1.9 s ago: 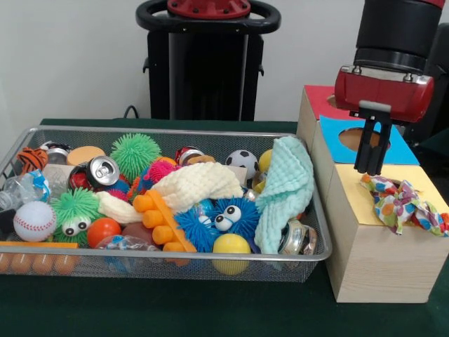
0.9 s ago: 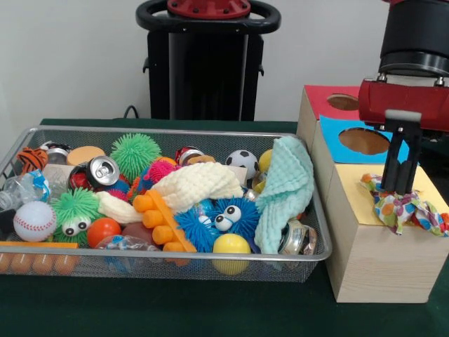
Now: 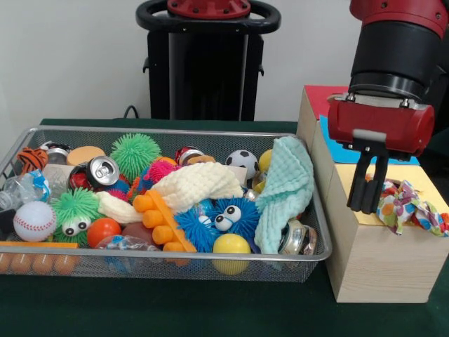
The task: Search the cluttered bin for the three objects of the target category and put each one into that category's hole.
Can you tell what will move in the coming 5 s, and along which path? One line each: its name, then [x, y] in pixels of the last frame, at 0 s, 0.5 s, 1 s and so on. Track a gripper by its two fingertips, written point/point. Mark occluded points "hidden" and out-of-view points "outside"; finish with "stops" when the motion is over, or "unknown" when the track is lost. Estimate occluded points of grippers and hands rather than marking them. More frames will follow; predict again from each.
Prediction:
colorful polka-dot cloth: [405, 204] [405, 204] [405, 204] [411, 204] [413, 198] [409, 201] stops
gripper: [356, 207]/[356, 207] [364, 211]/[364, 211] [399, 235]/[399, 235] [422, 258]/[422, 258] [434, 240]/[434, 240] [427, 194]/[427, 194] [424, 175]/[424, 175] [406, 176]/[406, 176] [395, 181]/[395, 181] [402, 188]/[402, 188] [392, 203]/[392, 203]

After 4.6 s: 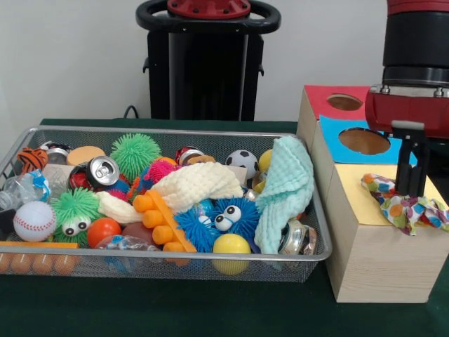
colorful polka-dot cloth: [406, 204] [406, 204] [406, 204] [408, 203] [412, 202] [415, 199] [420, 190] [423, 184] [417, 180] [412, 178] [423, 200]
gripper: [402, 191]/[402, 191] [390, 204]/[390, 204] [387, 209]/[387, 209] [388, 212]/[388, 212] [393, 214]/[393, 214] [403, 210]/[403, 210] [402, 201]/[402, 201] [393, 184]/[393, 184] [380, 173]/[380, 173] [380, 172]/[380, 172] [370, 165]/[370, 165]

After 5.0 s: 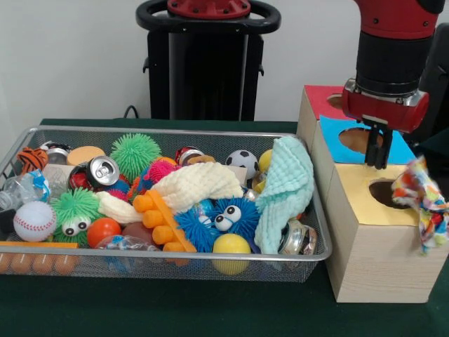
colorful polka-dot cloth: [423, 200] [432, 209] [432, 209] [432, 209] [432, 209] [433, 209] [433, 209] [434, 211] [433, 240] [432, 319] [429, 322]
gripper: [369, 165]/[369, 165] [347, 145]/[347, 145] [342, 138]/[342, 138] [350, 158]/[331, 152] [354, 181]/[324, 175] [369, 198]/[340, 193] [370, 200]/[342, 196] [372, 190]/[343, 187] [401, 178]/[370, 177] [421, 169]/[388, 169] [423, 176]/[392, 176]

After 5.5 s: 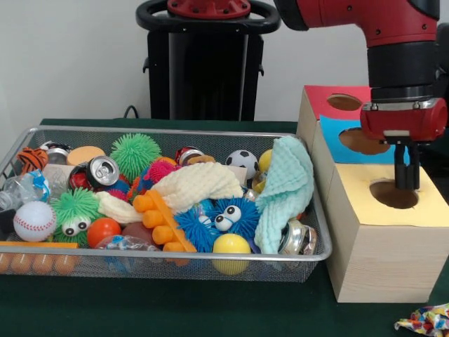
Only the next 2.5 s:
gripper: [402, 188]/[402, 188] [394, 189]/[394, 189] [399, 186]/[382, 184] [408, 182]/[377, 179] [402, 183]/[371, 180] [409, 178]/[375, 174]

